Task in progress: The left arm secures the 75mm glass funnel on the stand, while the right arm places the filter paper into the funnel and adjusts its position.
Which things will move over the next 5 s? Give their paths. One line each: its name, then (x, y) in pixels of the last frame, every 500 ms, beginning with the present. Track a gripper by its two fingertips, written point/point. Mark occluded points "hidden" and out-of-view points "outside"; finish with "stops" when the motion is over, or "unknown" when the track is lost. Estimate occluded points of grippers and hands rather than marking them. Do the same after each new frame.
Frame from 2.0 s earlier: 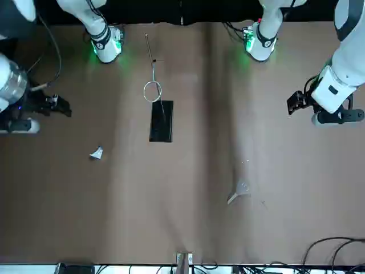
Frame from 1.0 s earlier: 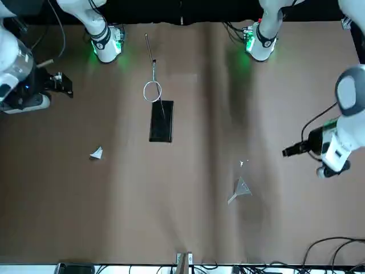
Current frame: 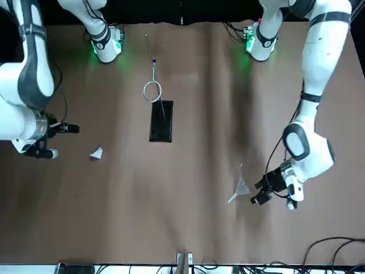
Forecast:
clear funnel: (241, 190) (241, 190) (240, 192) (239, 195) (243, 197) (242, 173) (231, 140) (212, 121) (207, 113) (207, 111) (208, 109)
left gripper: (79, 132)/(79, 127) (80, 143)/(80, 139) (82, 149)/(83, 144) (84, 153)/(87, 146) (89, 157)/(84, 145) (92, 159)/(85, 146) (96, 164)/(92, 152) (97, 163)/(94, 153) (98, 161)/(95, 155) (99, 160)/(97, 156) (100, 160)/(98, 157)
right gripper: (252, 201)/(255, 186) (248, 201)/(252, 186) (245, 200)/(248, 189) (244, 198)/(244, 194) (250, 200)/(249, 197) (247, 177)/(246, 174) (234, 146)/(234, 143) (217, 129)/(217, 125) (212, 121)/(212, 117) (211, 117)/(210, 113) (210, 115)/(208, 112)

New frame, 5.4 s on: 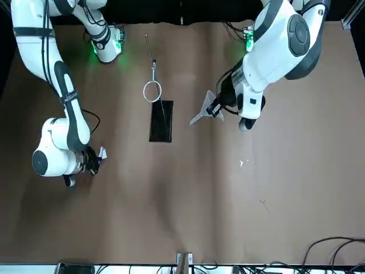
clear funnel: (209, 108) (208, 109) (207, 110) (207, 114) (208, 119) (203, 117) (191, 105) (177, 88) (167, 80) (157, 76) (153, 78)
white folded filter paper: (102, 154) (97, 144) (99, 126) (99, 123) stops
left gripper: (102, 159)/(100, 158) (97, 151)/(95, 149) (99, 134)/(97, 132) (99, 131)/(98, 129) stops
right gripper: (209, 113)/(207, 110) (208, 112)/(206, 108) (207, 112)/(205, 107) (207, 113)/(206, 109) (208, 115)/(206, 111) (205, 112)/(202, 109) (194, 98)/(191, 95) (179, 79)/(177, 77) (171, 72)/(168, 70) (161, 69)/(158, 68) (157, 72)/(154, 70)

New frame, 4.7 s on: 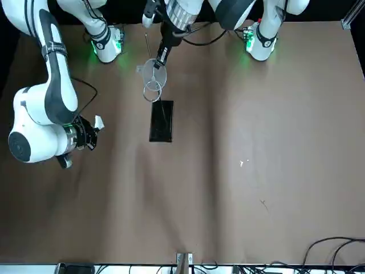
clear funnel: (154, 75) (153, 79) (152, 83) (152, 89) stops
white folded filter paper: (99, 123) (98, 123) (98, 123) (98, 122) (102, 116) (117, 93) (138, 76) (147, 78) (148, 83) (150, 85) (152, 88)
left gripper: (99, 130)/(98, 128) (99, 130)/(97, 128) (99, 130)/(97, 128) (99, 130)/(97, 128) (102, 123)/(101, 121) (116, 102)/(115, 99) (138, 85)/(136, 82) (150, 90)/(148, 84) (155, 101)/(151, 85) (157, 104)/(152, 82) (156, 103)/(153, 83)
right gripper: (158, 68)/(155, 67) (157, 73)/(154, 72) (156, 78)/(153, 76) (154, 82)/(151, 80) (154, 85)/(151, 83) (162, 96)/(158, 94) (203, 118)/(199, 115) (233, 129)/(231, 123) (245, 128)/(242, 122) (265, 134)/(261, 129) (279, 134)/(276, 129)

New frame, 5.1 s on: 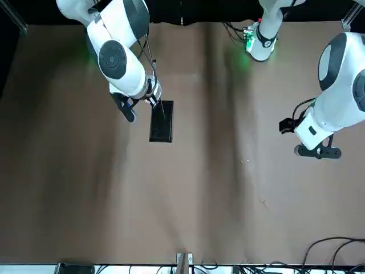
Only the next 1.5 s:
left gripper: (156, 103)/(153, 83) (157, 105)/(151, 83) (134, 115)/(137, 106) (100, 121)/(105, 114)
right gripper: (282, 134)/(280, 129) (292, 133)/(290, 128) (301, 124)/(299, 118) (301, 121)/(300, 116)

